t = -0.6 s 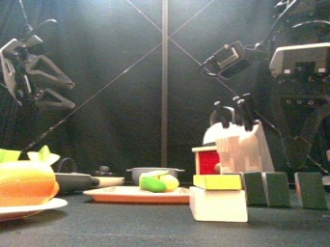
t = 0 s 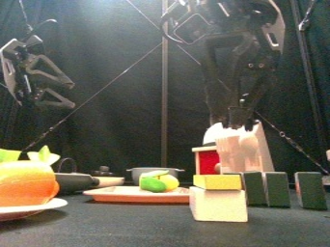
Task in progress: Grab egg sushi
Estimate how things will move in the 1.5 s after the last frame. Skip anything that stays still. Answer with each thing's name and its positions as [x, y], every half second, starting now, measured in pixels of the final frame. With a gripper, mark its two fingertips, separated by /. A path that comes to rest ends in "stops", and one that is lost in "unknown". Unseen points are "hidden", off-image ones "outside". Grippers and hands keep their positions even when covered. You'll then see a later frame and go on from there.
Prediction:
right gripper: [220, 128]/[236, 128] [184, 151]/[221, 155] [192, 172]/[233, 175] [198, 183]/[237, 184]

